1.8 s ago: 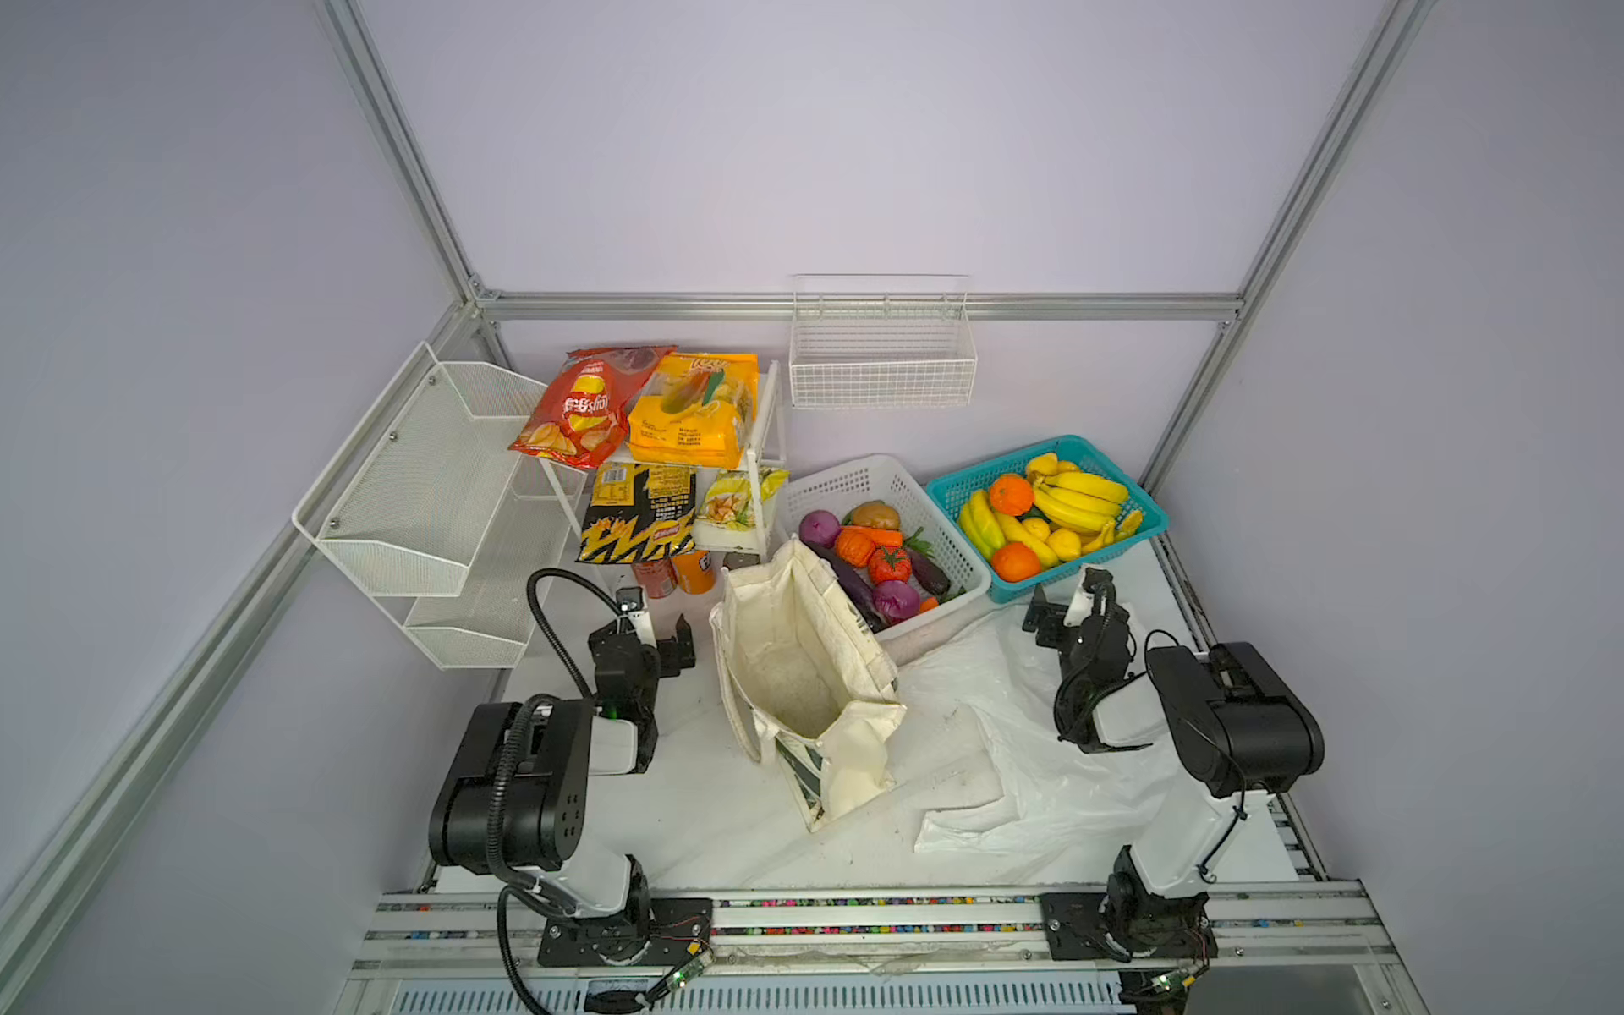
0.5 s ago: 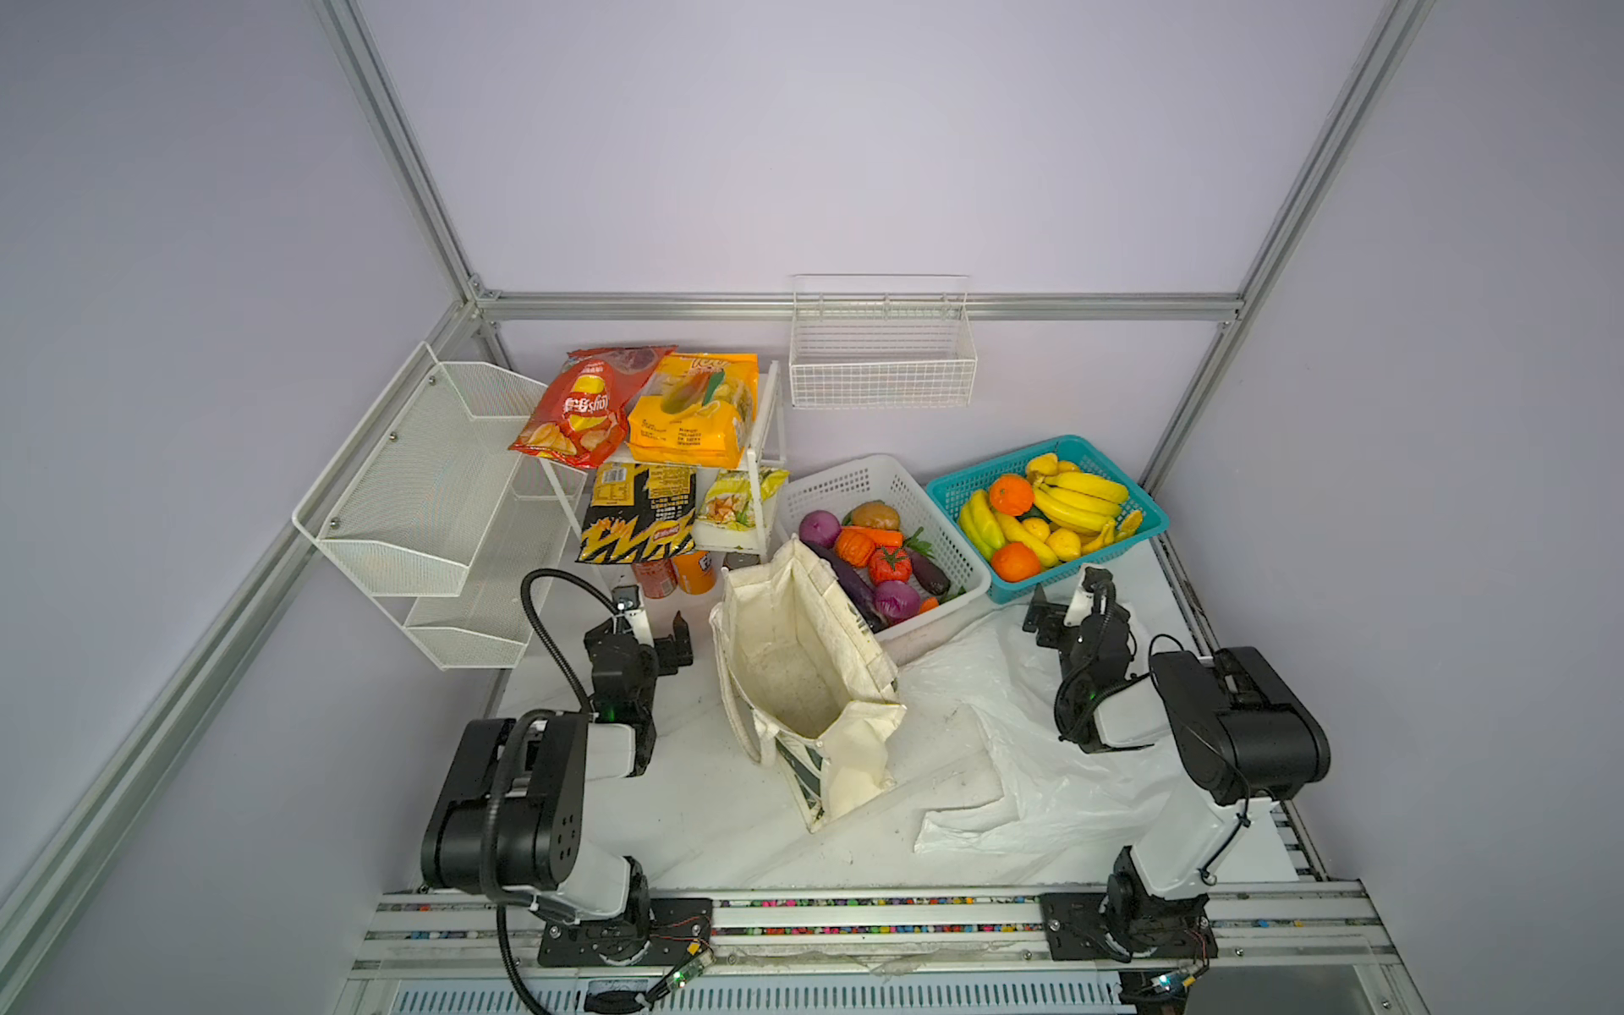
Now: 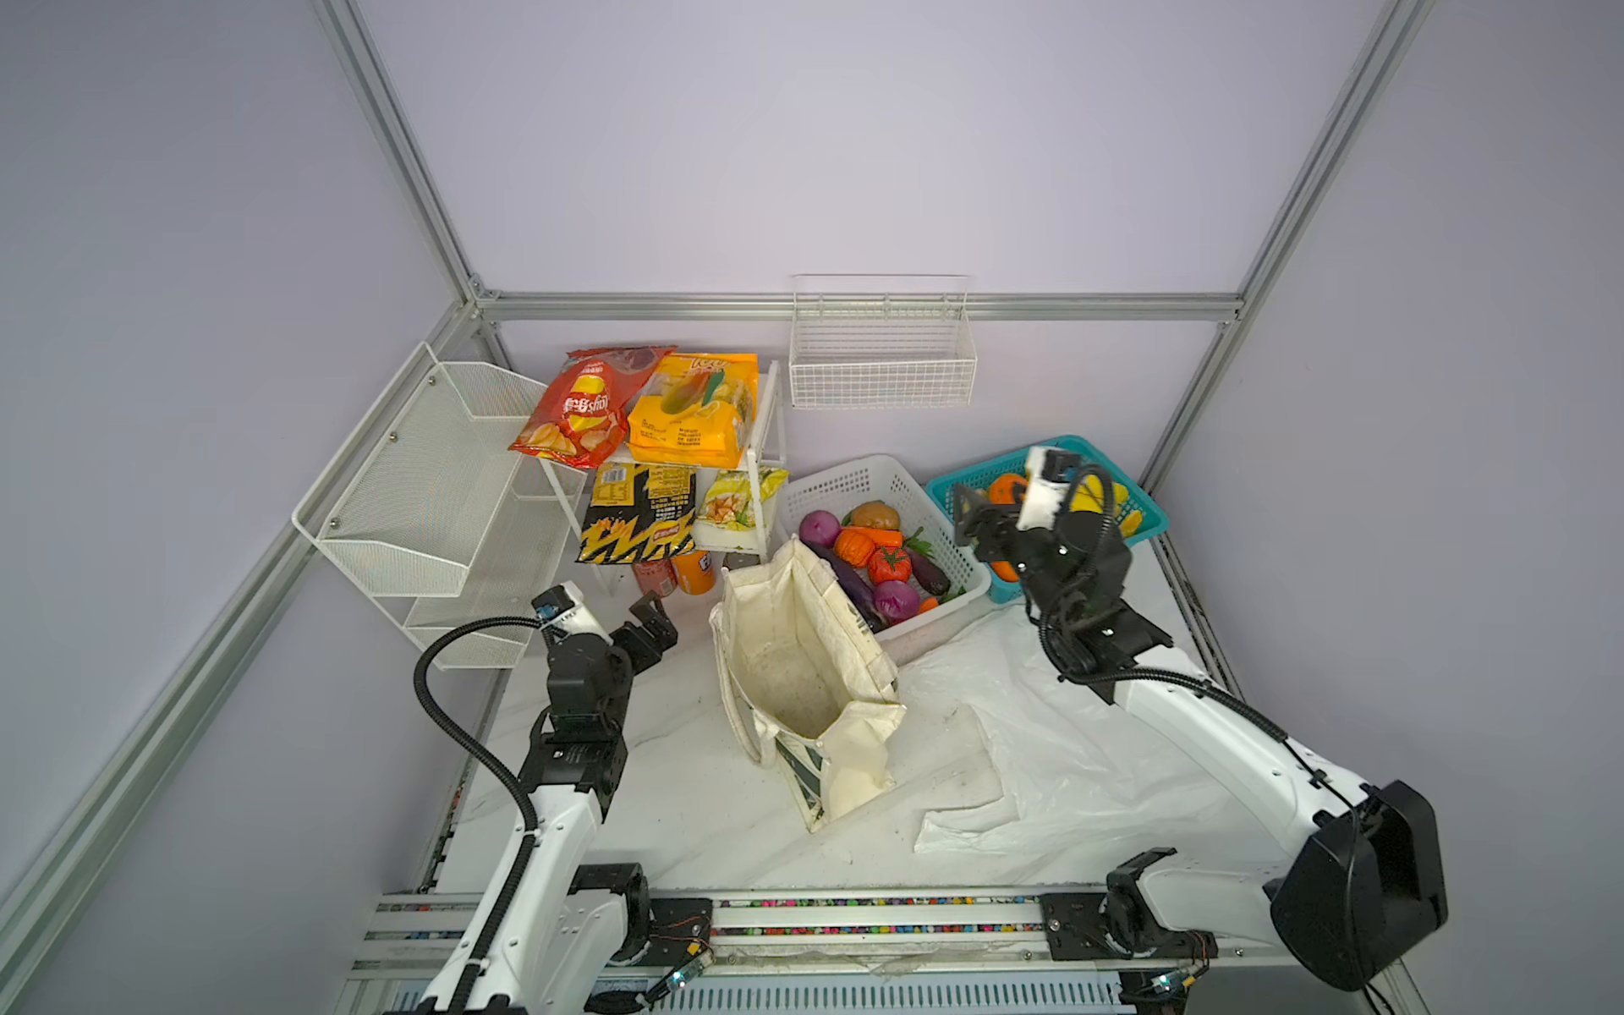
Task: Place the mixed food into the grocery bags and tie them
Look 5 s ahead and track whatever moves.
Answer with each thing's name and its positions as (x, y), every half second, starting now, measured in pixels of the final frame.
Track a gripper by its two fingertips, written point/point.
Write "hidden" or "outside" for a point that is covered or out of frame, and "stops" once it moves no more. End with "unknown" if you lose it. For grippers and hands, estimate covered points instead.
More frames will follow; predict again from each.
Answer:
cream canvas tote bag: (807, 680) (807, 680) (825, 686) (831, 691) (837, 696) (860, 704) (881, 708) stops
robot's left gripper: (598, 627)/(653, 595) (603, 619)/(665, 591) (601, 608)/(668, 585) (620, 585)/(676, 556) (636, 603)/(686, 575) (695, 608)/(747, 604) (707, 601)/(752, 604) (713, 585)/(756, 591) (718, 577)/(758, 583) (721, 558)/(762, 565) (722, 552)/(764, 561)
robot's right gripper: (962, 486)/(1017, 486) (804, 601)/(833, 586) (856, 609)/(859, 608) (872, 609)/(879, 608) (847, 601)/(859, 598) (887, 604)/(889, 604) stops

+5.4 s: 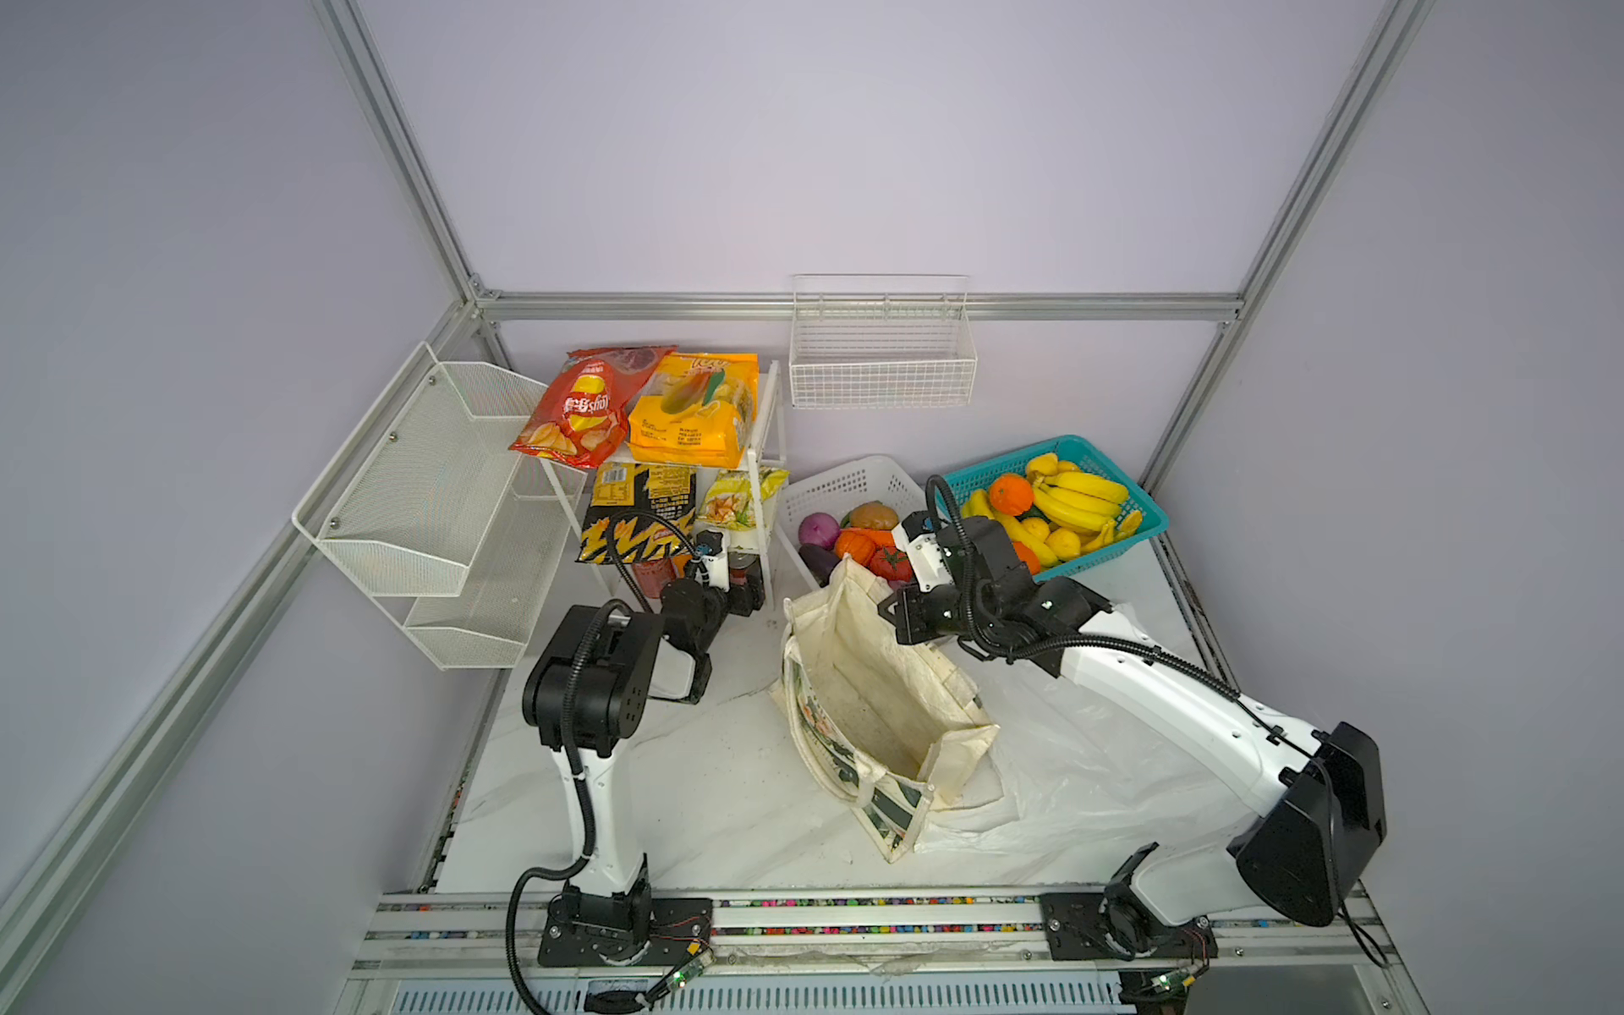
cream canvas tote bag: (881, 708) (881, 708) (871, 694) (856, 672) (846, 675) (835, 681) stops
red soda can: (743, 579) (743, 576) (730, 601) (717, 638) (725, 619) (766, 576) (828, 599) (830, 599) hidden hidden hidden
robot's left gripper: (724, 551)/(765, 560) (729, 548)/(762, 556) (715, 579)/(750, 584) (682, 603)/(722, 603) (698, 595)/(742, 599) (744, 523)/(789, 534) (812, 552)/(856, 566) (804, 555)/(850, 562) (788, 581)/(833, 584) (797, 587)/(842, 590) (801, 597)/(844, 601)
robot's right gripper: (883, 607)/(885, 606) (882, 607)/(884, 606) (878, 598)/(880, 597) (869, 578)/(872, 579) (853, 579)/(863, 581) (859, 589)/(899, 582) (889, 667)/(915, 656) (877, 680)/(890, 674) (861, 671)/(888, 658) (890, 665)/(922, 648) (888, 698)/(907, 684)

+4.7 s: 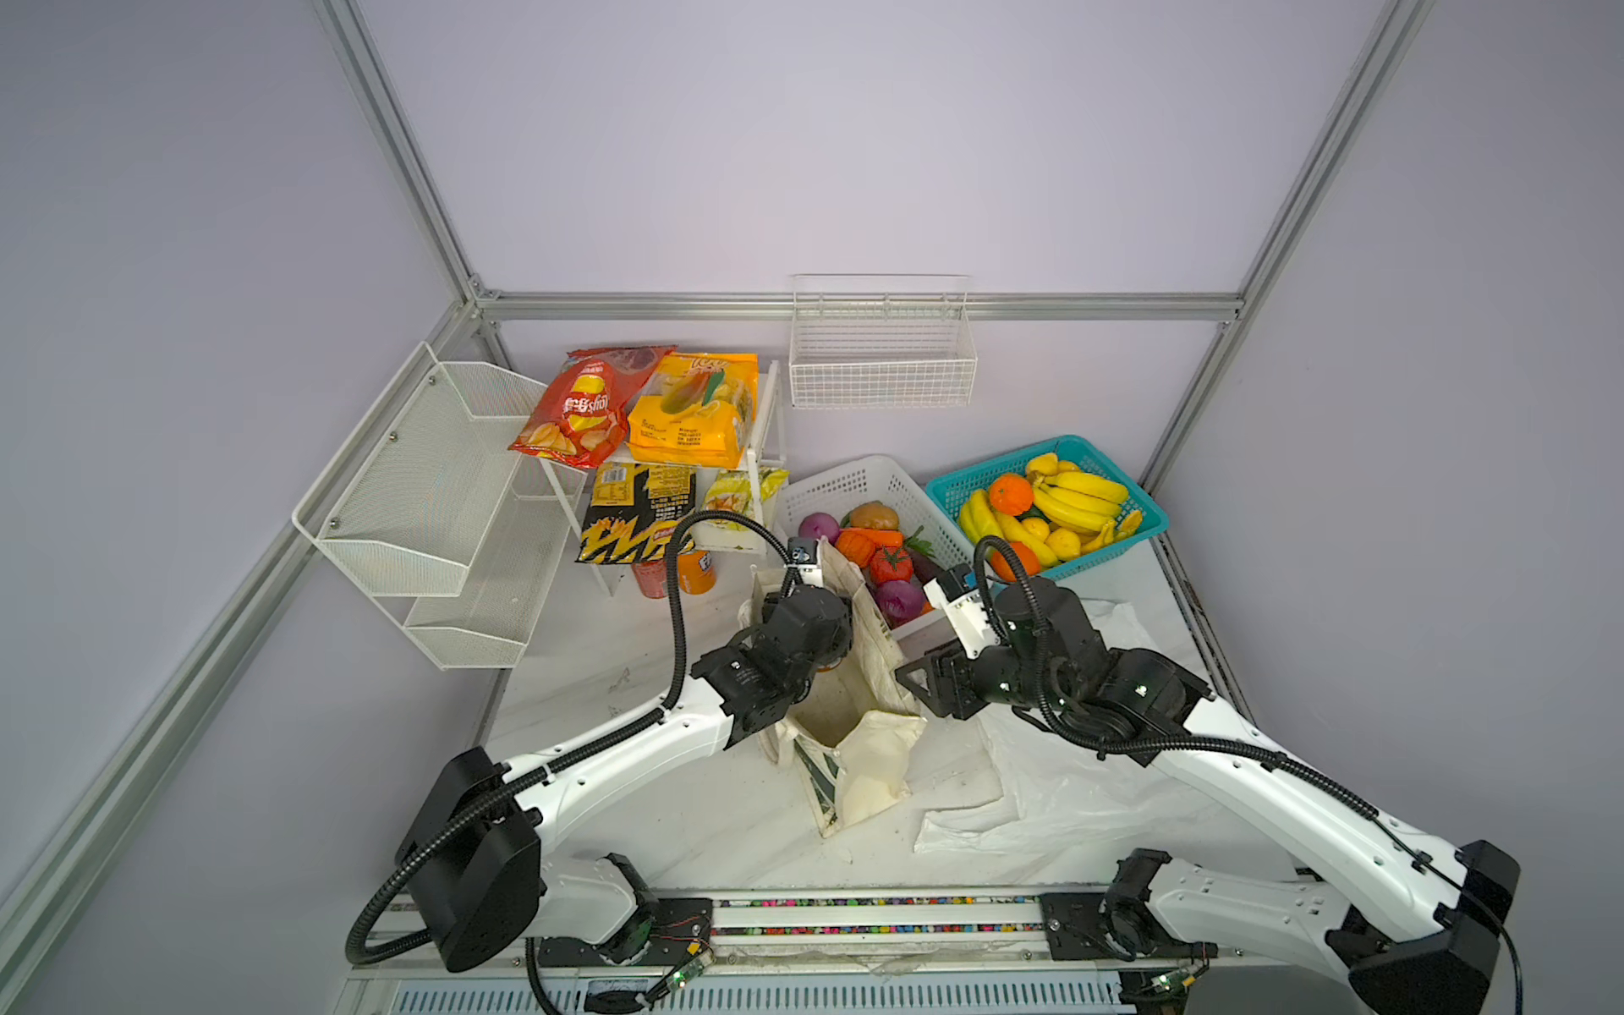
cream canvas tote bag: (835, 688) (832, 688) (822, 688) (802, 688) stops
robot's left gripper: (800, 592)/(844, 595) (801, 596)/(844, 599) (794, 595)/(836, 596) (783, 595)/(824, 593) (778, 602)/(819, 600) (784, 609)/(824, 608) (776, 630)/(816, 629) (776, 630)/(815, 628) (782, 624)/(821, 623) stops
robot's right gripper: (897, 675)/(926, 658) (880, 699)/(897, 687) (864, 705)/(878, 695) (846, 715)/(860, 701) (851, 686)/(874, 663) (872, 660)/(901, 640) (892, 633)/(923, 617) stops

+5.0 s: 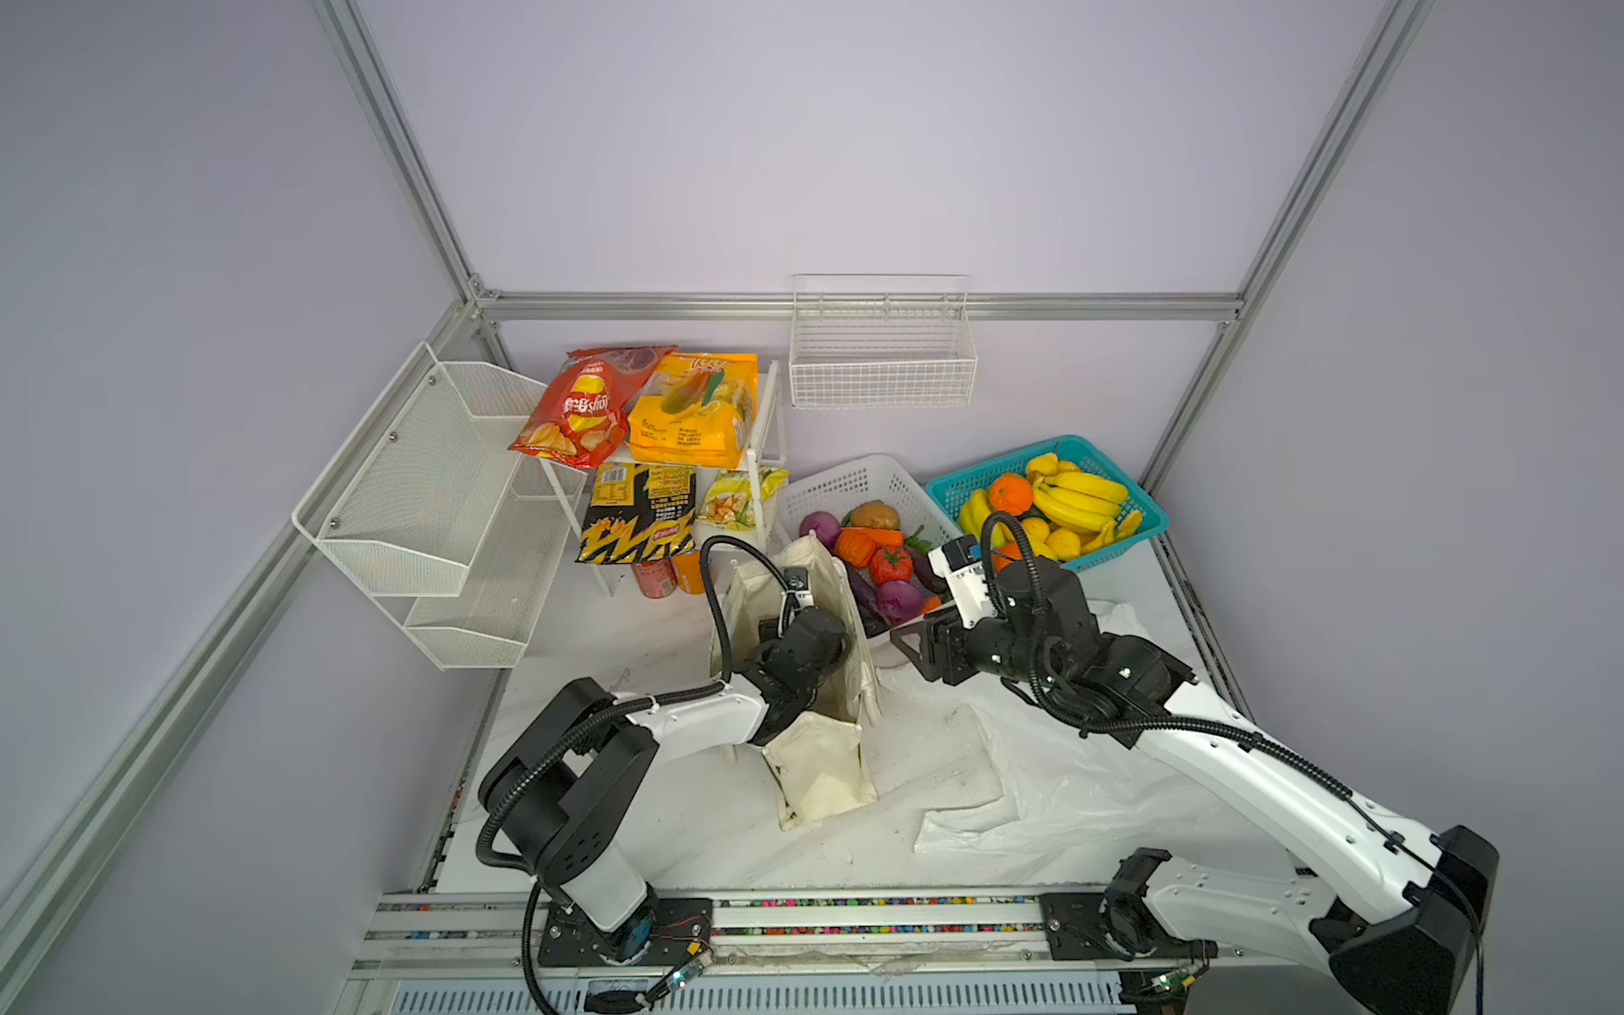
robot's left gripper: (783, 620)/(828, 619) (776, 602)/(833, 601) (769, 585)/(831, 588) (772, 549)/(839, 558) (708, 543)/(776, 547) (648, 574)/(710, 563) (631, 574)/(686, 555) (637, 542)/(676, 513) (653, 544)/(704, 535) (658, 536)/(704, 547) (661, 534)/(696, 543)
robot's right gripper: (893, 634)/(926, 619) (890, 637)/(922, 622) (890, 634)/(924, 619) (887, 606)/(927, 591) (878, 589)/(922, 575) (851, 598)/(894, 582) (852, 568)/(890, 550) (849, 581)/(885, 561) stops

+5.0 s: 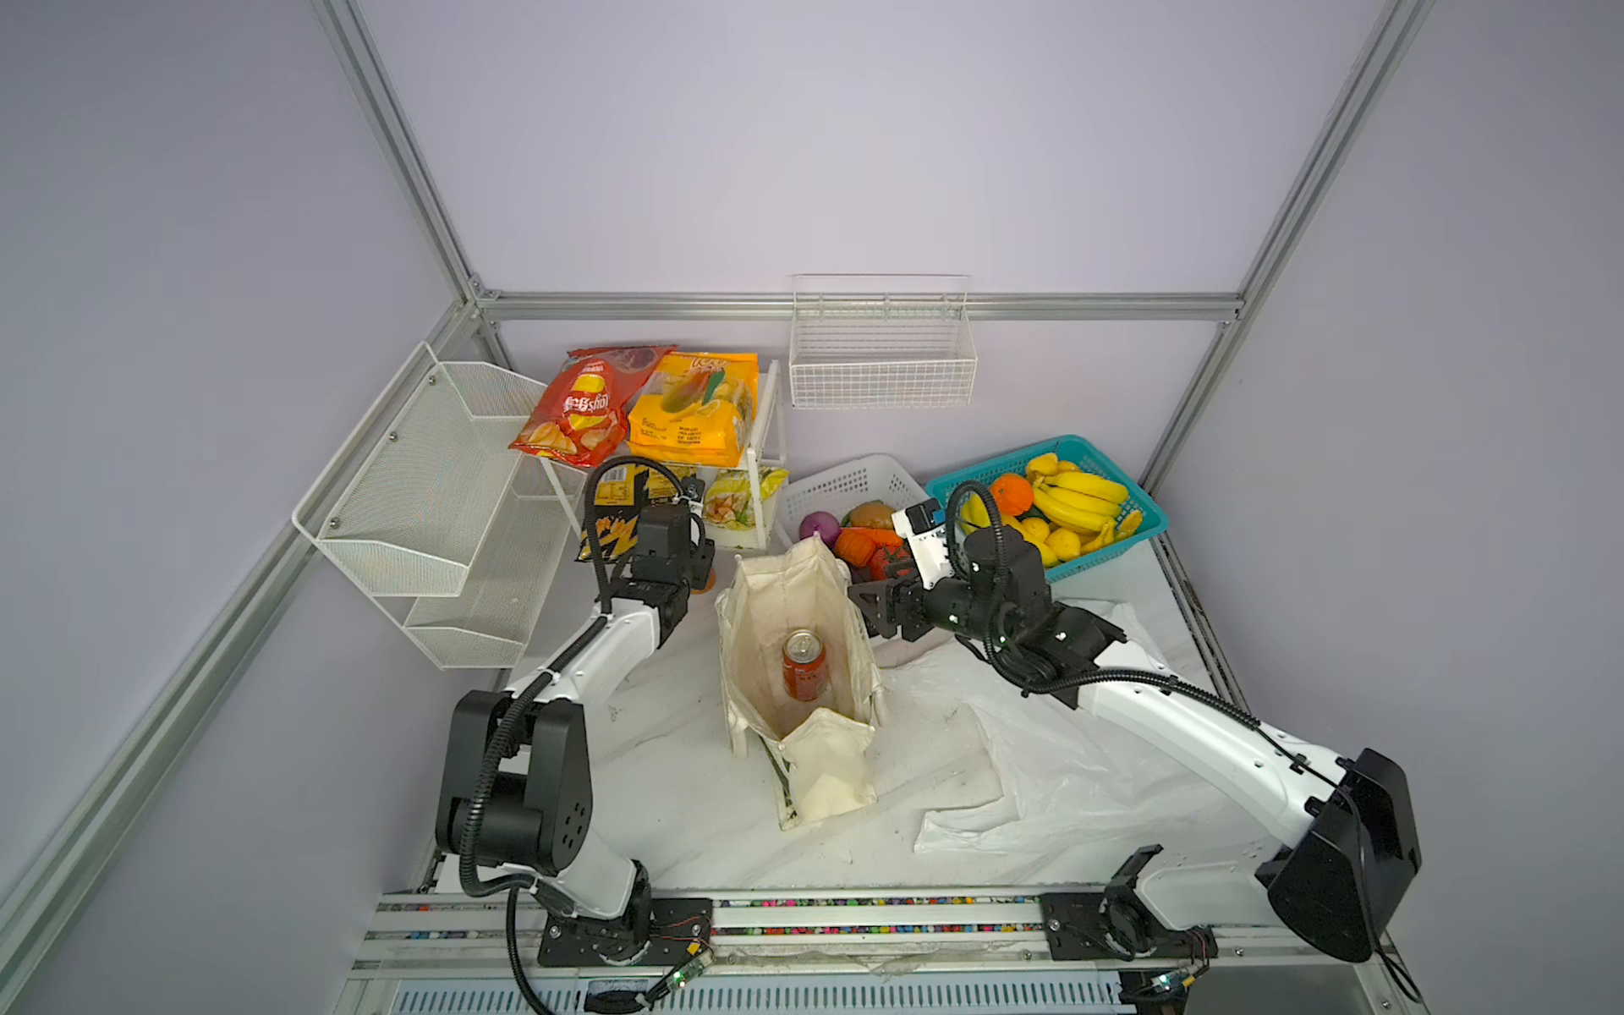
black and yellow chip bag: (639, 510) (639, 510) (632, 513) (645, 518) (650, 546) (657, 617) (713, 571) (763, 553) (816, 579) stops
robot's left gripper: (661, 534)/(696, 543) (670, 535)/(688, 540) (659, 524)/(665, 525) (647, 528)/(649, 528) (634, 585)/(636, 586) (610, 576)/(613, 577) (642, 508)/(644, 508) (682, 496)/(684, 496) (762, 526)/(764, 527) (759, 539)/(760, 541) (751, 503)/(752, 505)
robot's right gripper: (850, 591)/(885, 571) (850, 591)/(884, 571) (850, 591)/(884, 571) (854, 591)/(889, 571) (856, 590)/(891, 570) (862, 570)/(901, 551) (864, 568)/(904, 551) (883, 557)/(927, 542) (899, 550)/(945, 536) (904, 561)/(950, 545) (899, 566)/(943, 548)

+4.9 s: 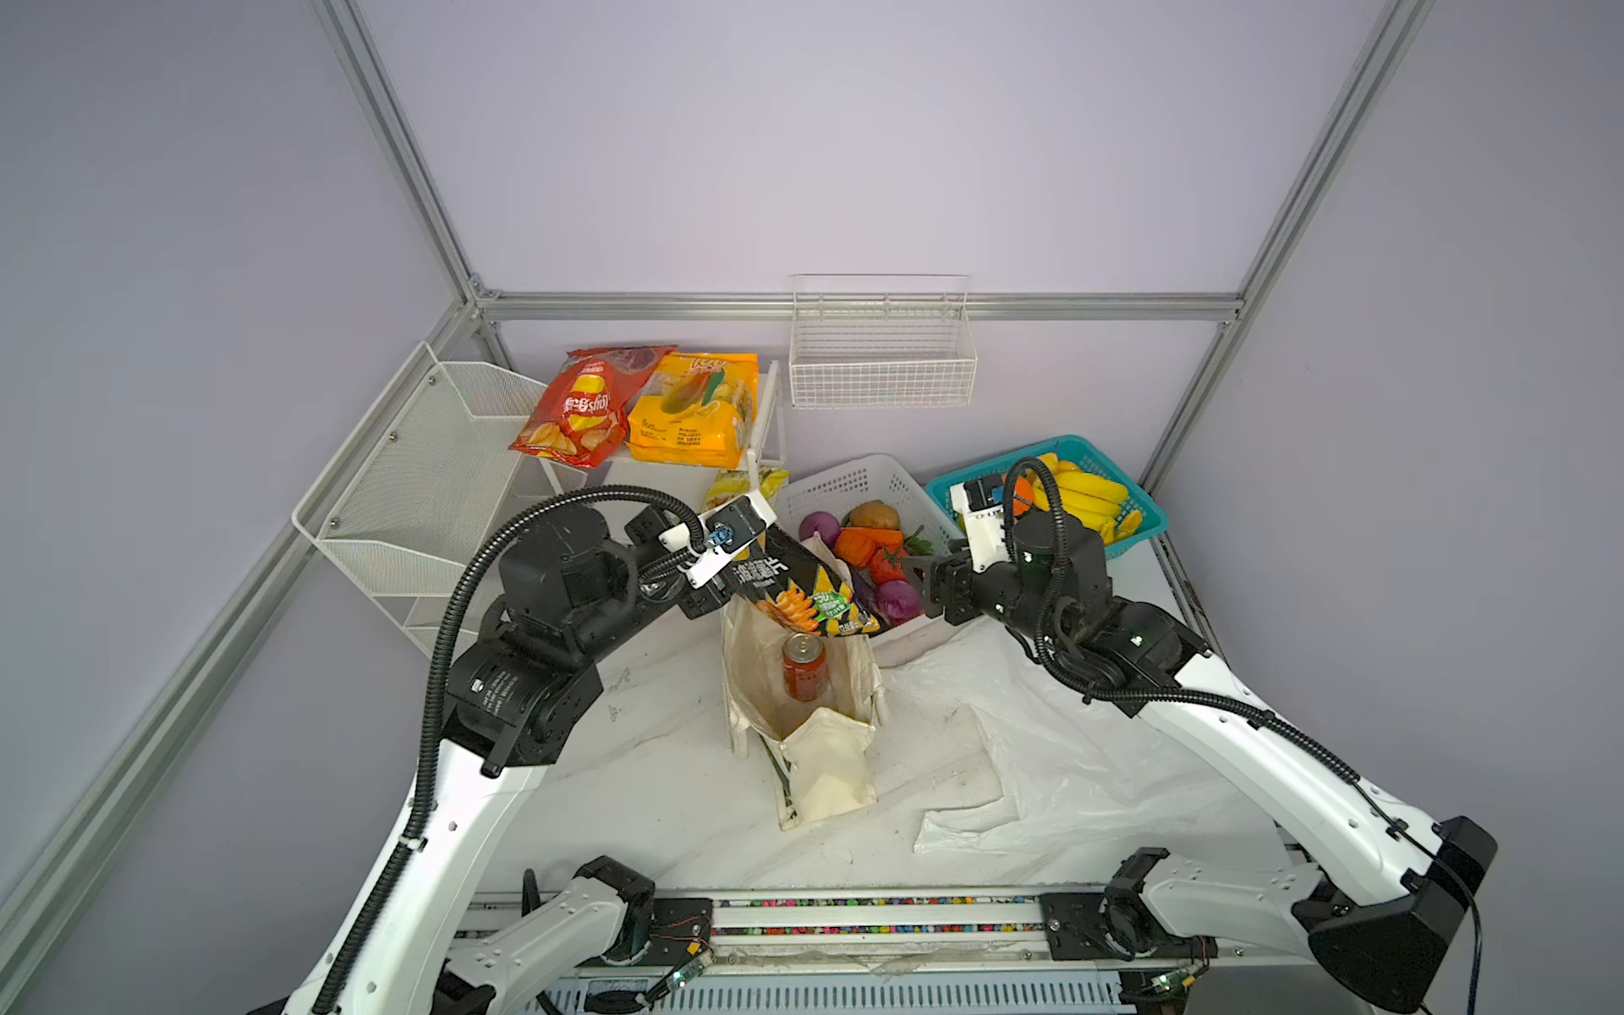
black and yellow chip bag: (807, 584) (812, 604) (817, 625) (835, 642) stops
robot's left gripper: (751, 510)/(752, 512) (765, 510)/(767, 512) (804, 534)/(805, 537) (834, 550)/(835, 552) (834, 575)/(835, 577) (832, 614)/(832, 616) (827, 612)/(836, 672) (753, 565)/(803, 612) (689, 551)/(757, 563) (696, 586)/(745, 588) (722, 601)/(741, 601)
robot's right gripper: (903, 562)/(949, 546) (855, 628)/(880, 598) (847, 650)/(872, 622) (854, 642)/(881, 614) (863, 639)/(892, 612) (876, 622)/(911, 599) (878, 601)/(916, 582) (863, 590)/(906, 570) (962, 517)/(1023, 515) (941, 557)/(993, 555) (935, 552)/(985, 549)

